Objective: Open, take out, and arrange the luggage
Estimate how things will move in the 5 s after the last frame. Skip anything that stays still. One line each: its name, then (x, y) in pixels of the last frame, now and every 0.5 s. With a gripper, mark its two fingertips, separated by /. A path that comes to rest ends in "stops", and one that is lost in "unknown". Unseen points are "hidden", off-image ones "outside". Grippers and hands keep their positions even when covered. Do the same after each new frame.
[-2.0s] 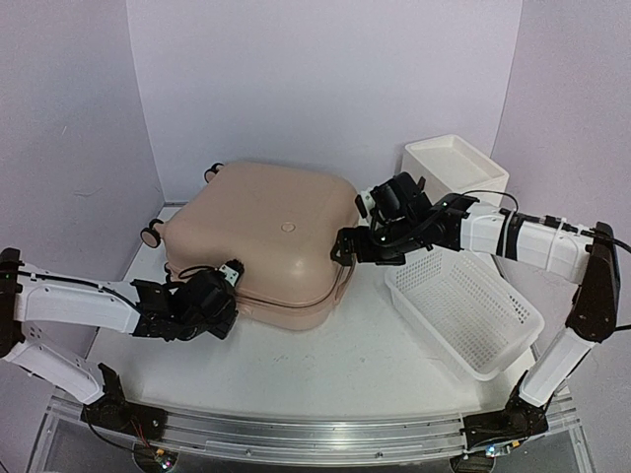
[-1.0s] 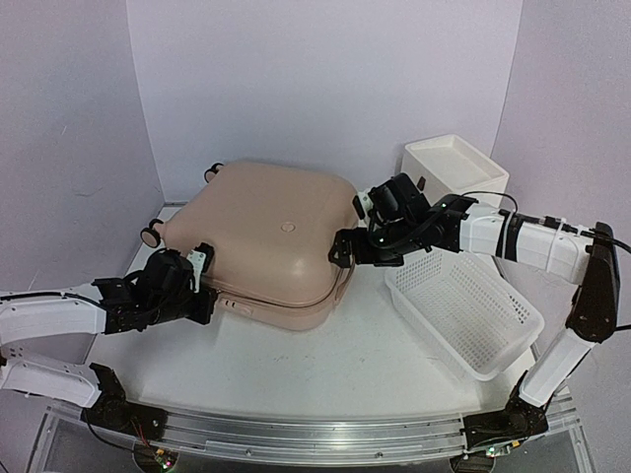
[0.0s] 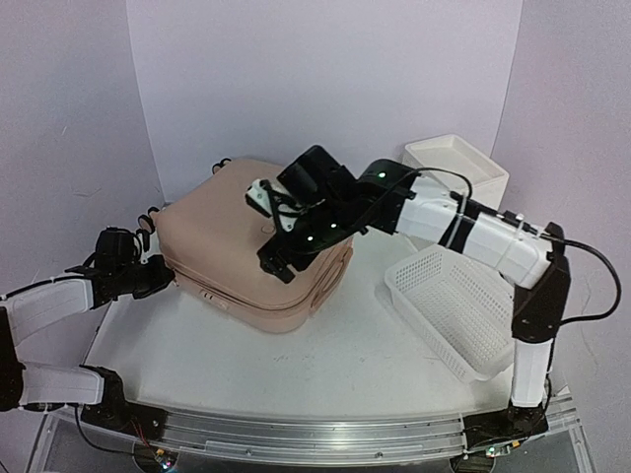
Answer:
pink hard-shell suitcase: (254, 242) (254, 242) (256, 241) (265, 232) (277, 224) stops
robot's left gripper: (172, 275)/(172, 275) (172, 278)/(172, 278) (156, 266)/(156, 266) (181, 264)/(181, 264) (199, 279)/(199, 279) (195, 272)/(208, 268) (157, 211)/(184, 198) (187, 273)/(210, 269) (205, 278)/(221, 279) (211, 276)/(214, 277) (209, 275)/(209, 275)
robot's right gripper: (265, 266)/(296, 233) (218, 286)/(228, 241) (231, 279)/(243, 235) (267, 262)/(280, 221) (296, 248)/(315, 212) (252, 251)/(286, 232) (287, 271)/(322, 262) (297, 268)/(332, 262) stops

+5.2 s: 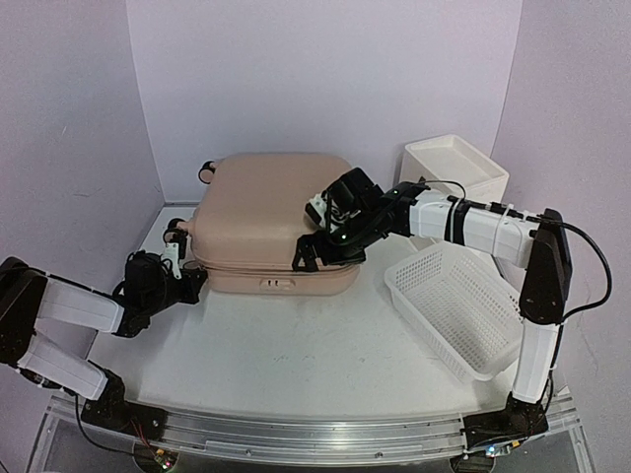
robot's left gripper: (202, 273)/(203, 273) (189, 268)/(189, 268) (189, 269)/(190, 269) (190, 269)/(190, 269) (190, 268)/(190, 268) (182, 265)/(183, 265) (175, 251)/(176, 251) (165, 242)/(169, 236) (143, 235)/(153, 218) (168, 190)/(188, 182) (186, 211)/(203, 204)
robot's right gripper: (295, 267)/(330, 261) (302, 265)/(337, 259) (366, 221)/(395, 227) (351, 240)/(370, 245) (353, 245)/(360, 246) (355, 246)/(358, 246) (353, 245)/(356, 245) (352, 243)/(355, 243) (365, 237)/(384, 234) (347, 239)/(377, 247) (320, 246)/(348, 264)

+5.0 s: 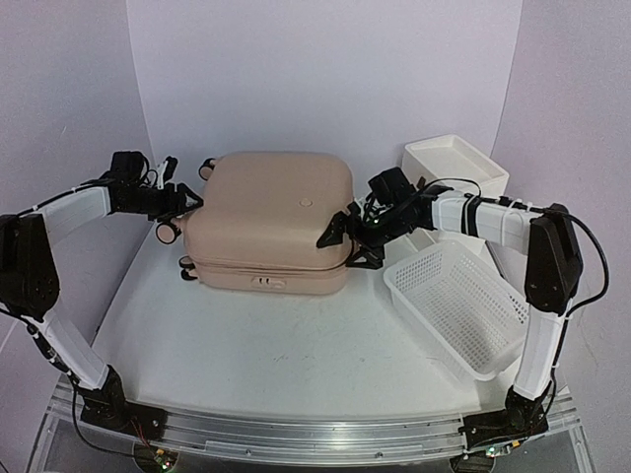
pink hard-shell suitcase: (268, 223) (276, 222) (283, 223) (284, 223) (287, 225) stops
robot's left gripper: (187, 212)/(203, 205) (223, 242)/(239, 239) (250, 261)/(268, 259) (219, 254)/(239, 251) (262, 270)/(274, 269) (288, 284)/(309, 287) (194, 258)/(223, 261) (190, 287)/(220, 292) (192, 307)/(219, 312) (211, 309)/(231, 318) (263, 311)/(278, 324)
robot's right gripper: (320, 244)/(348, 263) (338, 214)/(364, 231) (353, 232)/(384, 237) (336, 245)/(369, 238) (332, 269)/(366, 265) (323, 283)/(360, 272) (290, 286)/(334, 272) (263, 269)/(312, 270) (264, 272)/(309, 271) (274, 270)/(304, 269) (274, 269)/(303, 270)

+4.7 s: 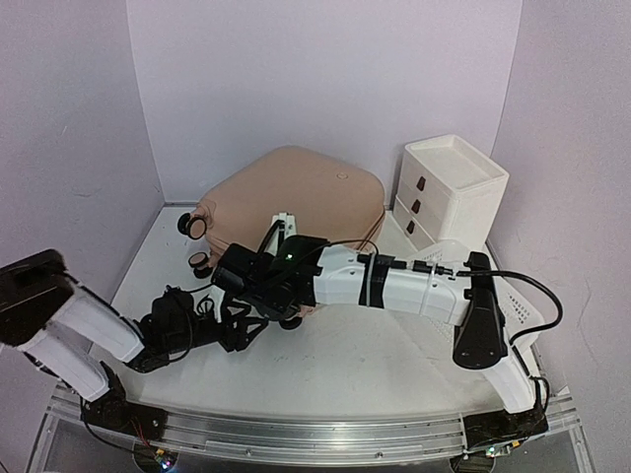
robot's left gripper: (249, 307)/(266, 320) (277, 282)/(292, 295) (283, 285)/(292, 291) (284, 287)/(287, 290) (285, 289)/(285, 289) (283, 289)/(285, 290) (287, 288)/(294, 294) (291, 289)/(295, 293) (290, 289)/(293, 291) (293, 290)/(294, 290) (265, 278)/(265, 279)
robot's right gripper: (274, 269)/(303, 270) (275, 269)/(304, 271) (275, 268)/(304, 271) (276, 267)/(303, 271) (277, 267)/(304, 271) (279, 267)/(305, 271) (280, 267)/(307, 271) (283, 267)/(309, 271) (283, 267)/(309, 271) (286, 266)/(312, 271) (308, 269)/(334, 269)

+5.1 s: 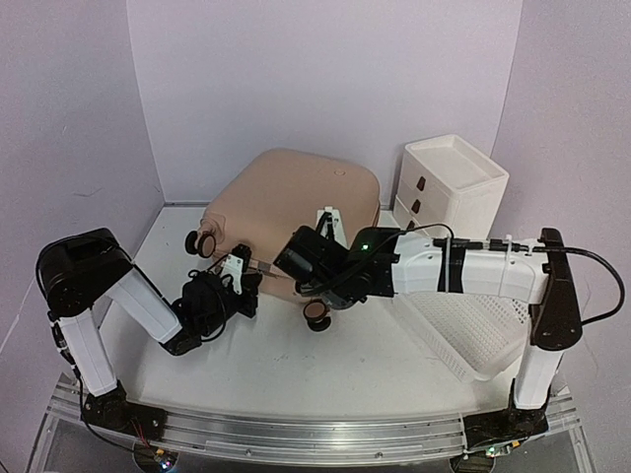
robot's left gripper: (257, 275)/(258, 275) (224, 273)/(224, 274) (209, 273)/(209, 273) (198, 264)/(199, 264) (200, 250)/(200, 250) (203, 242)/(206, 241) (167, 227)/(186, 215) (257, 233)/(288, 239) (318, 253)/(357, 267) (333, 257)/(365, 267) (328, 258)/(350, 265)
robot's right gripper: (313, 269)/(338, 268) (329, 266)/(353, 261) (332, 263)/(355, 259) (332, 264)/(354, 259) (331, 258)/(352, 252) (328, 254)/(349, 248) (332, 281)/(368, 263) (395, 277)/(434, 256) (420, 275)/(460, 256) (422, 284)/(461, 265) (418, 291)/(457, 272)

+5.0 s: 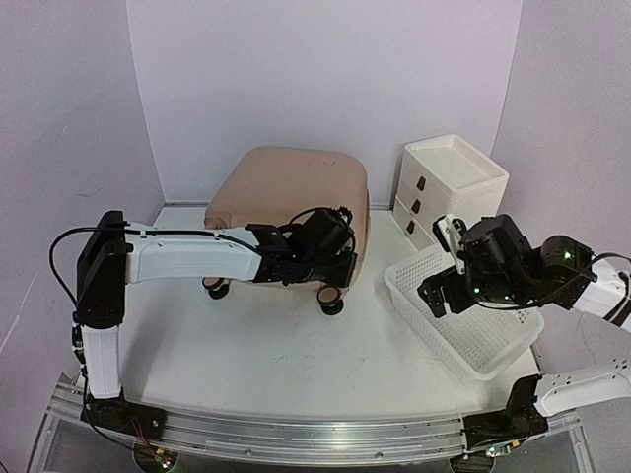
pink hard-shell suitcase: (288, 221) (289, 214) (282, 207) (266, 200) (238, 214) (197, 232) (189, 236) (189, 236) (188, 236) (183, 236) (174, 236)
robot's left gripper: (329, 259)/(351, 266) (307, 211)/(331, 218) (270, 189)/(294, 196) (205, 158)/(229, 162) (113, 154)/(138, 159) (57, 173)/(82, 178) (67, 168)/(93, 172) (69, 168)/(94, 171) (67, 172)/(92, 173) (41, 187)/(68, 185) (7, 182)/(51, 171)
robot's right gripper: (420, 291)/(458, 271) (390, 264)/(428, 264) (356, 247)/(389, 251) (350, 258)/(361, 258) (345, 267)/(347, 267) (314, 276)/(317, 277) (281, 287)/(316, 279) (171, 252)/(198, 237) (141, 296)/(163, 283) (216, 286)/(248, 273) (284, 257)/(321, 247)

